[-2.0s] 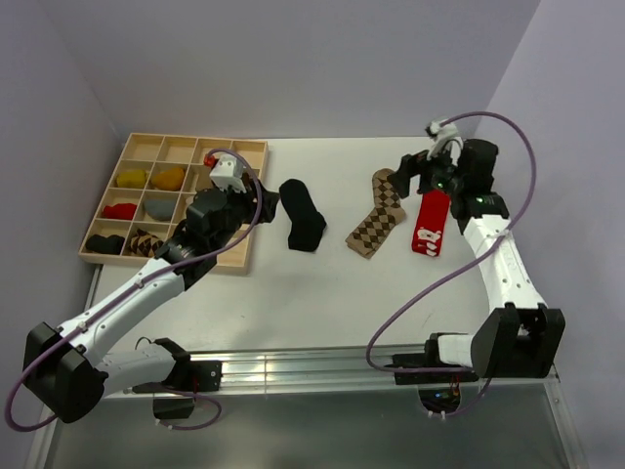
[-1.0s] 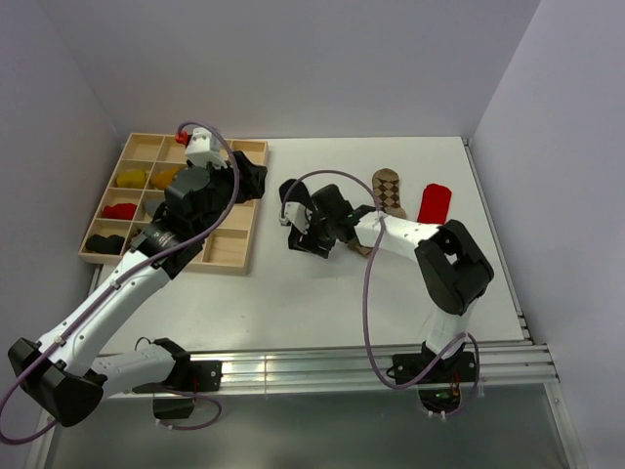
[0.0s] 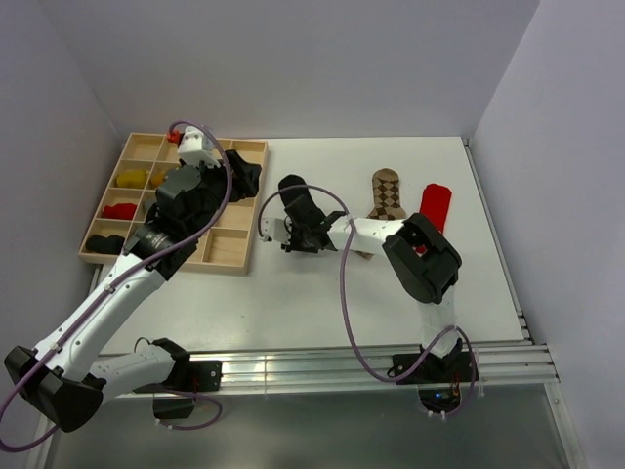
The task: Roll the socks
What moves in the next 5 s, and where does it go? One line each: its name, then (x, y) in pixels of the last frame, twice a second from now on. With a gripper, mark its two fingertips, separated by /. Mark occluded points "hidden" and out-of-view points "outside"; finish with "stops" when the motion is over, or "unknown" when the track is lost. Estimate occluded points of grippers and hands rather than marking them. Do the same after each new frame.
black sock: (302, 212) (311, 231) (319, 245) (320, 246) (321, 245) (325, 244) (328, 247) (330, 251) (329, 256) (328, 261) (328, 261)
robot's left gripper: (231, 168)/(258, 165) (242, 190)/(265, 189) (279, 232)/(299, 242) (305, 263)/(324, 279) (316, 258)/(333, 273) (325, 265)/(327, 266) (329, 265)/(329, 265) (325, 274)/(325, 274) (323, 285)/(323, 285) stops
robot's right gripper: (305, 245)/(306, 239) (322, 261)/(322, 260) (332, 279)/(332, 279) (333, 275)/(333, 274) (337, 271)/(337, 271) (338, 274)/(338, 274) (341, 265)/(345, 264) (356, 247)/(362, 241) (346, 282)/(350, 265) (341, 302)/(339, 280) (338, 291)/(337, 286)

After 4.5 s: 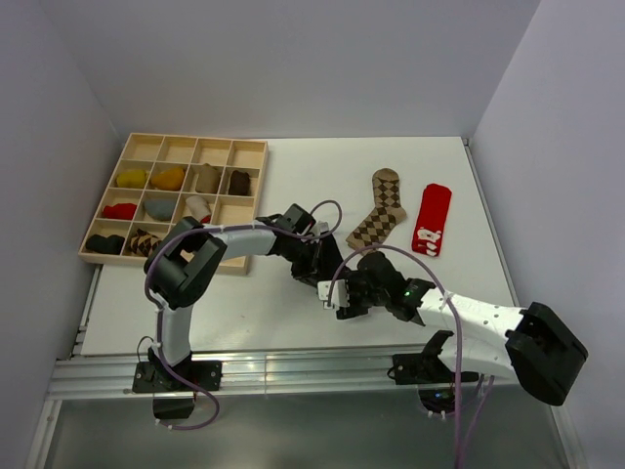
black sock: (328, 261) (328, 261) (329, 262) (328, 258) (330, 257) (331, 257) (333, 256) (337, 261) (332, 268) (329, 274) (329, 274)
robot's left gripper: (326, 289)/(326, 289) (325, 289)/(325, 289) (308, 279)/(318, 276) (295, 263)/(307, 264) (322, 271)/(336, 284) (327, 273)/(339, 287) (337, 279)/(337, 279) (333, 280)/(333, 280) (333, 291)/(333, 291) (332, 297)/(332, 297) (332, 296)/(332, 296)
robot's right gripper: (341, 303)/(339, 281) (338, 291)/(337, 287) (333, 293)/(333, 291) (338, 288)/(338, 287) (338, 281)/(338, 281) (340, 282)/(340, 282) (342, 280)/(342, 280) (349, 275)/(351, 270) (357, 277)/(361, 263) (342, 301)/(340, 278) (341, 304)/(338, 290)

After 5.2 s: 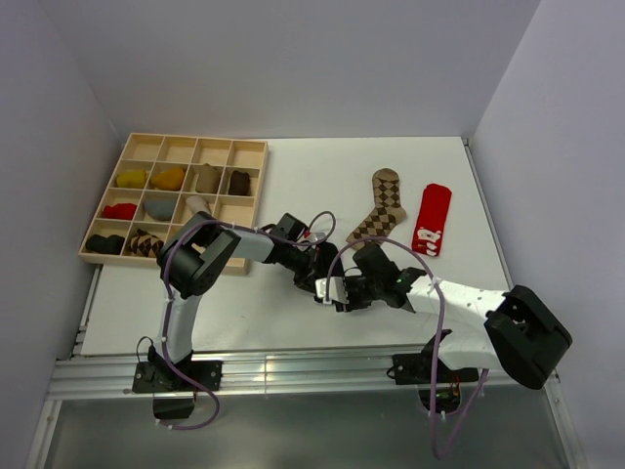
black sock: (329, 274) (330, 276) (335, 279) (336, 274) (330, 275) (333, 275) (338, 275) (336, 284) (331, 294) stops
robot's left gripper: (331, 296)/(332, 295) (320, 291)/(329, 285) (297, 270)/(307, 267) (317, 279)/(332, 291) (337, 290)/(350, 306) (334, 288)/(345, 303) (343, 291)/(345, 293) (340, 298)/(342, 299) (332, 311)/(334, 311) stops
robot's right gripper: (340, 302)/(339, 291) (340, 299)/(339, 297) (346, 297)/(346, 295) (342, 294)/(341, 293) (342, 293)/(342, 293) (346, 291)/(346, 290) (352, 292)/(352, 290) (367, 258)/(370, 252) (366, 287)/(367, 269) (352, 311)/(348, 289) (347, 319)/(342, 299)

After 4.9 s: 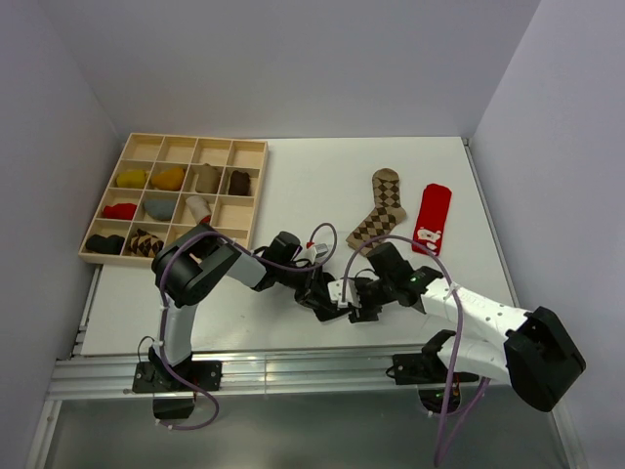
black sock: (331, 297) (331, 297) (331, 295) (335, 292) (343, 291) (337, 285) (343, 283) stops
robot's left gripper: (333, 311)/(334, 310) (333, 311)/(334, 310) (330, 309)/(334, 307) (322, 289)/(327, 289) (334, 275)/(337, 274) (319, 258)/(329, 257) (297, 252)/(307, 251) (345, 292)/(356, 306) (338, 295)/(347, 311) (336, 292)/(343, 307) (339, 289)/(345, 305)
robot's right gripper: (348, 318)/(343, 297) (343, 319)/(338, 303) (340, 309)/(338, 303) (350, 307)/(349, 301) (352, 307)/(350, 303) (347, 297)/(346, 295) (354, 298)/(354, 296) stops

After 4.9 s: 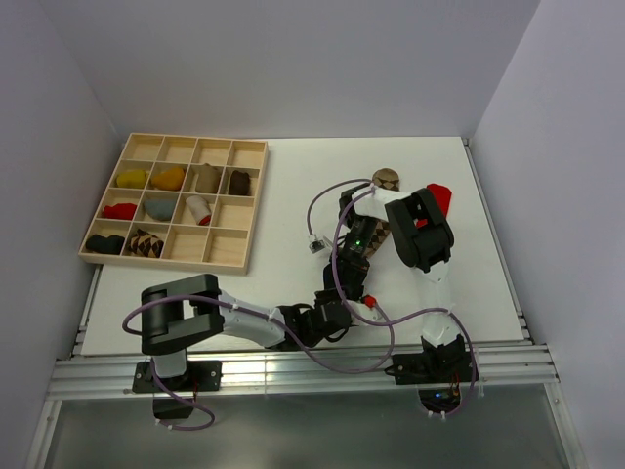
robot's left gripper: (338, 289)/(345, 305) (344, 296)/(345, 298) (346, 297)/(346, 297) (346, 298)/(346, 298) (345, 293)/(345, 293) (346, 292)/(346, 292) (343, 290)/(344, 289) (324, 278)/(332, 274) (290, 269)/(303, 269) (317, 286)/(331, 299) (338, 295)/(348, 312)
robot's right gripper: (352, 297)/(352, 295) (354, 297)/(354, 296) (352, 291)/(352, 285) (365, 255)/(369, 245) (366, 275)/(368, 258) (359, 303)/(356, 281) (354, 295)/(352, 285) (346, 286)/(345, 280) (346, 285)/(345, 281) (350, 293)/(350, 291) (354, 295)/(354, 294)

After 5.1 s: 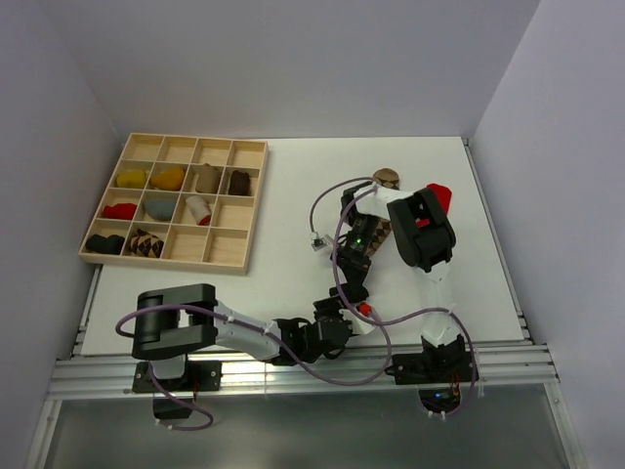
black sock: (350, 293) (351, 294) (353, 293) (355, 294) (353, 287) (341, 259) hidden hidden hidden hidden hidden
robot's left gripper: (339, 295)/(349, 312) (340, 292)/(347, 309) (346, 291)/(350, 302) (352, 296)/(352, 296) (357, 294)/(357, 294) (333, 263)/(333, 263) (253, 205)/(253, 205) (200, 198)/(200, 198) (228, 208)/(228, 208) (245, 213)/(245, 213) (252, 221)/(252, 221)
robot's right gripper: (354, 295)/(355, 294) (355, 295)/(355, 294) (357, 295)/(357, 294) (361, 294)/(362, 293) (361, 254)/(366, 248) (379, 219)/(388, 212) (383, 215)/(393, 208) (384, 212)/(394, 205) (388, 212)/(398, 205) (390, 215)/(400, 208) (390, 217)/(400, 210)

